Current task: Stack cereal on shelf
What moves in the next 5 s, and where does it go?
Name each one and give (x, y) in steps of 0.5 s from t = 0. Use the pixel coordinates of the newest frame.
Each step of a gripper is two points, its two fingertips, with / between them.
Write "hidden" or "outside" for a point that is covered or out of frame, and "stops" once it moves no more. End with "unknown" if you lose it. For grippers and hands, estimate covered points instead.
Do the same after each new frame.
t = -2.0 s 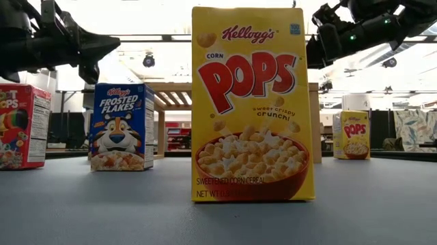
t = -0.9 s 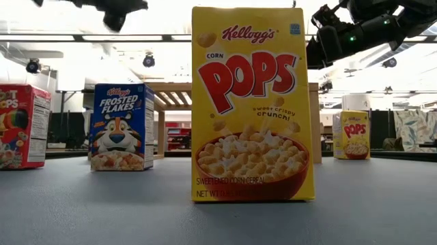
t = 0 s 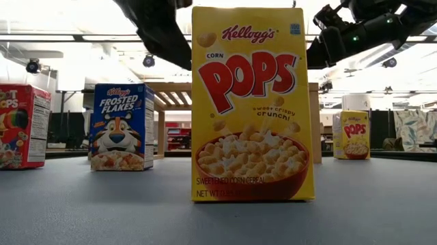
red Froot Loops box: hidden hidden hidden hidden hidden hidden hidden hidden hidden (188, 51) (182, 69)
robot's left gripper: (191, 70)/(191, 61) (201, 66)/(200, 57) (218, 81)/(220, 74) (229, 95)/(230, 88) (228, 99)/(228, 93) (222, 114)/(222, 112) (227, 103)/(227, 101) (218, 59)/(218, 53) (199, 25)/(197, 20) (176, 44)/(177, 41) (175, 60)/(174, 60)
robot's right gripper: (291, 60)/(291, 63) (292, 59)/(292, 63) (292, 59)/(292, 63) (292, 59)/(292, 63) (292, 58)/(292, 63) (292, 57)/(291, 62) (293, 53)/(293, 57) (298, 42)/(297, 48) (302, 32)/(300, 40) stops

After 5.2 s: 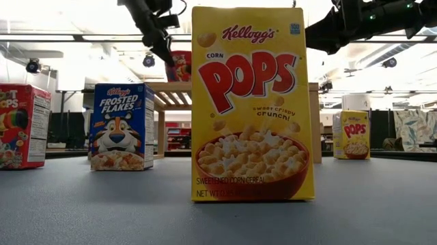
red Froot Loops box: (182, 72) (173, 72) (176, 79) (172, 80) (171, 79) (174, 74) (178, 76) (181, 78) stops
robot's left gripper: (174, 63)/(173, 64) (167, 66)/(166, 65) (171, 76)/(170, 75) (170, 69)/(169, 66) (173, 78)/(171, 76) (179, 67)/(178, 65) (181, 75)/(180, 72) (181, 74)/(180, 70) (176, 69)/(175, 64) (163, 53)/(162, 48) (148, 38)/(148, 31)
robot's right gripper: (302, 32)/(300, 40) (302, 32)/(300, 40) (300, 31)/(299, 39) (293, 38)/(292, 45) (292, 37)/(291, 45) (292, 35)/(291, 43) (292, 35)/(291, 43) (292, 35)/(291, 43) (292, 35)/(291, 43) (292, 34)/(292, 42) (294, 27)/(292, 36)

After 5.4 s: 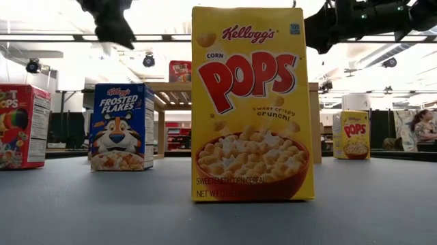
blue Frosted Flakes box: (122, 127) (122, 127) (122, 127) (122, 127) (122, 127) (122, 127) (122, 127) (122, 127) (124, 119) (125, 111) (139, 77)
robot's left gripper: (132, 49)/(134, 41) (136, 55)/(136, 47) (132, 50)/(132, 41) (127, 51)/(126, 41) (122, 66)/(121, 57) (119, 60)/(117, 50) stops
robot's right gripper: (294, 25)/(292, 35) (293, 23)/(291, 33) (279, 15)/(277, 27) (251, 18)/(247, 30) (204, 23)/(200, 36) (166, 38)/(166, 61) (143, 66)/(149, 88) (142, 73)/(151, 90) (144, 77)/(148, 87) (145, 76)/(149, 84) (163, 27)/(162, 39)

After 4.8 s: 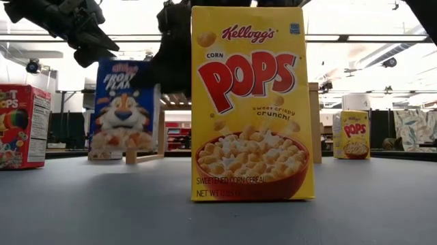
blue Frosted Flakes box: (126, 106) (160, 34) (239, 35) hidden hidden hidden hidden hidden hidden hidden hidden
robot's left gripper: (119, 62)/(117, 51) (119, 61)/(117, 50) (120, 60)/(118, 49) (123, 55)/(122, 45) (123, 55)/(122, 45) (123, 55)/(122, 45) (123, 55)/(122, 45) (123, 55)/(122, 45) (123, 57)/(122, 48) (115, 75)/(119, 70) (106, 96)/(112, 96)
robot's right gripper: (152, 51)/(154, 62) outside/(189, 8) (251, 3)/(249, 10) (277, 23)/(276, 27) (281, 48)/(278, 52) (280, 56)/(277, 60) (281, 54)/(277, 60) (289, 46)/(286, 53) (300, 29)/(298, 38) (310, 34)/(307, 44) (312, 20)/(308, 30)

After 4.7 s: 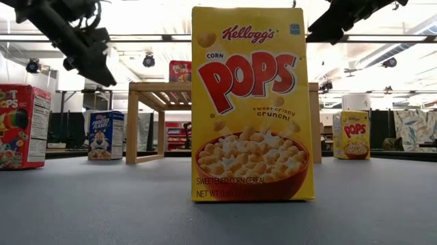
blue Frosted Flakes box: (106, 135) (106, 135) (106, 135) (105, 135) (105, 135) (102, 135) (99, 129) (101, 104) (123, 57) (146, 22) (164, 24)
robot's left gripper: (108, 86)/(114, 85) (102, 99)/(108, 102) (108, 87)/(111, 90) (106, 103)/(105, 107) (111, 112)/(105, 117) (110, 122)/(104, 125) (104, 119)/(101, 121) (109, 88)/(107, 88) (119, 46)/(118, 40) (146, 7)/outside (163, 5)/outside
robot's right gripper: (313, 27)/(309, 38) (309, 22)/(305, 32) (305, 25)/(302, 34) (305, 25)/(302, 34) (304, 27)/(300, 36) (302, 30)/(298, 38) (299, 24)/(296, 33) (298, 17)/(294, 27) outside/(289, 8) outside/(277, 1) outside/(259, 12)

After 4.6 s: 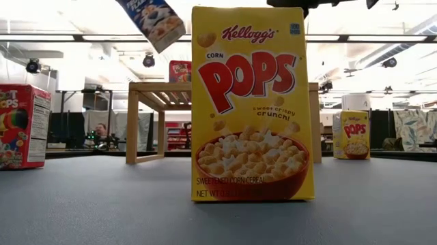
blue Frosted Flakes box: (152, 16) (168, 25) (182, 32) (189, 31) (202, 28) (210, 27) (212, 28) (213, 28) (213, 27) (213, 27) (231, 22)
robot's left gripper: (148, 3)/outside (167, 9)/(164, 1) (183, 20)/(181, 13) (190, 20)/(188, 12) (202, 14)/(201, 6) (211, 13)/(210, 5) (215, 10)/(215, 2) (218, 2)/outside (218, 2)/outside (217, 3)/outside outside
robot's right gripper: outside (257, 4)/(256, 16) (243, 21)/(243, 32) (238, 6)/(238, 23) (237, 3)/(238, 21) (238, 2)/(238, 21) outside/(238, 16) outside/(238, 16) (238, 2)/(238, 13) (238, 4)/(238, 12) outside/(248, 0)

